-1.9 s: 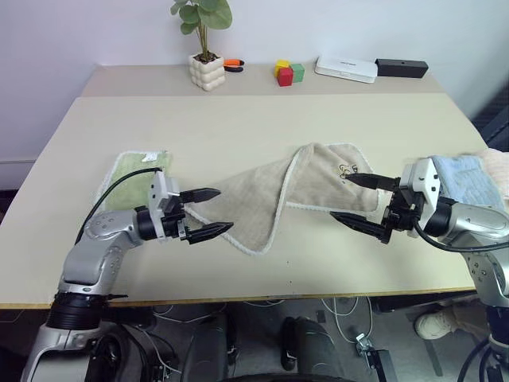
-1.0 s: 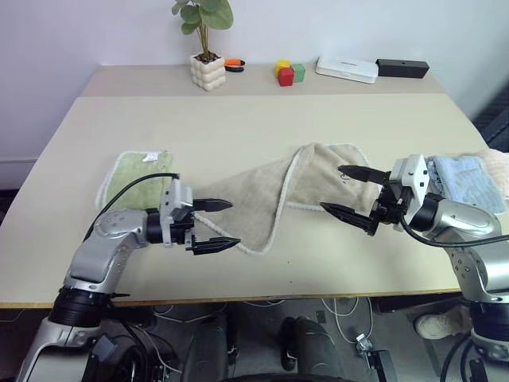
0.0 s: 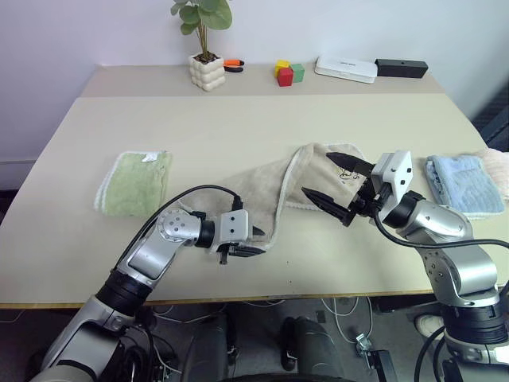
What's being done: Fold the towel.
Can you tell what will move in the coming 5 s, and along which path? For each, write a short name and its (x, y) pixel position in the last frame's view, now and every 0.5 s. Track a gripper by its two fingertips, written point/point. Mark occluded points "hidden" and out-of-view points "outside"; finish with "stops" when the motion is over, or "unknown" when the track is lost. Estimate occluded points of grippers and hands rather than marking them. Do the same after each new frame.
beige towel with white trim: (285, 194) (283, 187) (273, 197) (259, 207) (256, 209) (258, 206) (265, 196) (257, 198) (258, 203) (262, 204) (266, 205)
left gripper: (266, 233)/(266, 251) (238, 216)/(243, 222) (205, 235)/(209, 238) (180, 254)/(183, 257) (181, 246)/(184, 249) (186, 235)/(189, 238) (181, 200)/(184, 204) (179, 183)/(182, 186) (185, 181)/(188, 184) (187, 182)/(190, 185) (188, 183)/(191, 185)
right gripper: (325, 154)/(301, 188) (363, 121)/(329, 144) (346, 141)/(329, 142) (315, 144)/(308, 144) (302, 148)/(296, 150) (305, 155)/(300, 159) (320, 136)/(318, 142) (324, 175)/(322, 179) (330, 197)/(320, 217) (339, 209)/(330, 227) (348, 220)/(342, 231)

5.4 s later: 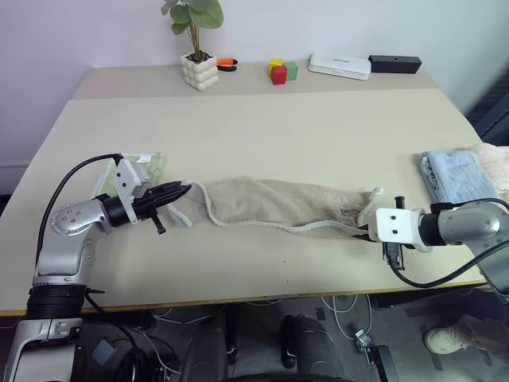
beige towel with white trim: (269, 206) (260, 139) (256, 109) (271, 177) (278, 195) (273, 196) (266, 194) stops
left gripper: (189, 184)/(192, 186) (171, 110)/(174, 113) (164, 74)/(166, 78) (170, 166)/(173, 170) (168, 189)/(171, 193) (167, 178)/(171, 182) (170, 170)/(173, 173) (171, 169)/(181, 180) (168, 156)/(189, 178) (174, 162)/(191, 181) (179, 168)/(193, 184)
right gripper: (356, 228)/(352, 235) (363, 150)/(359, 156) (360, 117)/(357, 122) (367, 199)/(365, 204) (383, 218)/(381, 223) (378, 203)/(376, 208) (361, 184)/(359, 189) (359, 175)/(355, 191) (366, 159)/(356, 192) (361, 160)/(348, 187) (356, 161)/(341, 182)

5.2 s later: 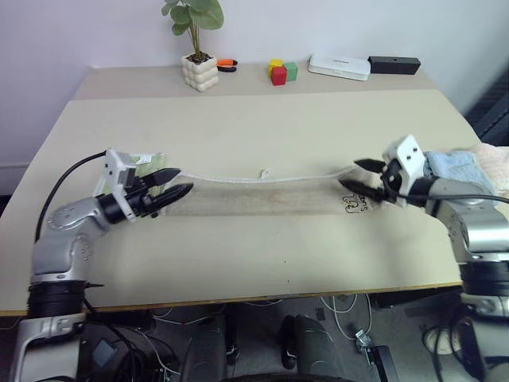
beige towel with white trim: (267, 197) (267, 197) (267, 197) (267, 197) (267, 197) (267, 197) (266, 196) (272, 196) (290, 197) (288, 197) (271, 198)
left gripper: (181, 170)/(194, 185) (220, 151)/(224, 154) (205, 173)/(208, 175) (194, 171)/(201, 176) (203, 159)/(224, 177) (205, 151)/(218, 180) (207, 155)/(221, 183) stops
right gripper: (354, 162)/(338, 181) (331, 162)/(327, 165) (348, 183)/(345, 187) (359, 177)/(357, 182) (364, 166)/(368, 178) (369, 193)/(379, 214) (366, 188)/(371, 206) (373, 190)/(374, 198) (391, 187)/(390, 193) (358, 183)/(357, 189) (295, 195)/(290, 205)

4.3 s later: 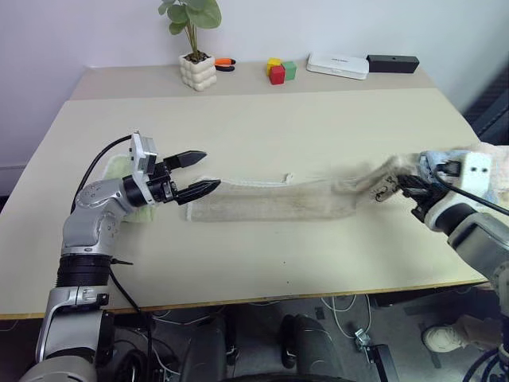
beige towel with white trim: (299, 197) (272, 198) (268, 198) (265, 198) stops
left gripper: (207, 154)/(221, 181) (206, 157)/(221, 185) (204, 157)/(220, 184) (202, 157)/(219, 184) (200, 170)/(210, 193) (196, 188)/(198, 204) (195, 201)/(190, 213) (196, 203)/(190, 218) (198, 198)/(192, 220) (203, 201)/(199, 218) (204, 197)/(201, 207)
right gripper: (397, 175)/(397, 182) (301, 194)/(298, 199) (286, 197)/(278, 213) (271, 201)/(257, 228) (281, 190)/(267, 215) (288, 186)/(280, 199) (290, 183)/(282, 191) (309, 156)/(282, 176) (306, 155)/(280, 175) (305, 156)/(278, 177) (310, 157)/(282, 178)

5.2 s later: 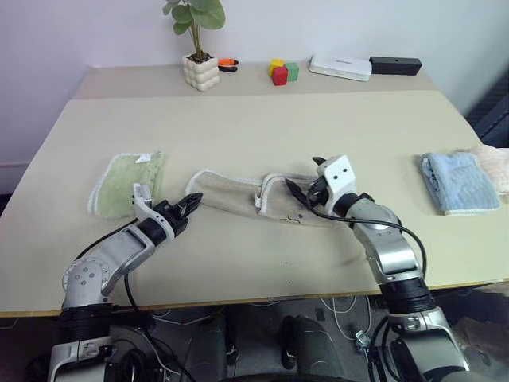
beige towel with white trim: (264, 198) (290, 193) (303, 194) (303, 199) (302, 199) (302, 199) (307, 201) (307, 202) (306, 202) stops
left gripper: (203, 193)/(200, 201) (273, 177)/(270, 181) (324, 198)/(321, 201) (327, 206)/(330, 214) (320, 190)/(335, 205) (300, 158)/(310, 162) (293, 169)/(295, 171) (293, 179)/(296, 181) (276, 175)/(297, 180) (261, 154)/(282, 167) (236, 150)/(252, 172)
right gripper: (313, 158)/(285, 178) (372, 154)/(339, 172) (413, 152)/(374, 166) (419, 146)/(378, 160) (407, 140)/(368, 153) (363, 147)/(340, 151) (316, 159)/(311, 162) (315, 178)/(311, 181) (331, 185)/(309, 180) (351, 181)/(326, 181) (319, 200)/(316, 196)

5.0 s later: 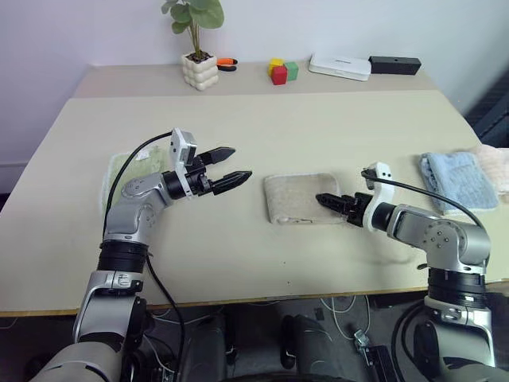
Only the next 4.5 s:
beige towel with white trim: (304, 199) (324, 159) (431, 134) (469, 138) (475, 149) (468, 165) stops
left gripper: (236, 150)/(252, 172) (242, 147)/(259, 169) (251, 141)/(268, 162) (256, 142)/(273, 163) (256, 143)/(273, 164) (255, 142)/(274, 163) (255, 142)/(274, 163) (262, 141)/(280, 162) (242, 145)/(260, 167) (227, 161)/(244, 185)
right gripper: (319, 200)/(316, 196) (342, 163)/(339, 157) (446, 142)/(443, 137) (485, 148)/(482, 144) (491, 158)/(488, 154) (479, 177)/(475, 174) (476, 177)/(472, 174) (503, 181)/(486, 189) (417, 137)/(388, 153) (349, 139)/(323, 167)

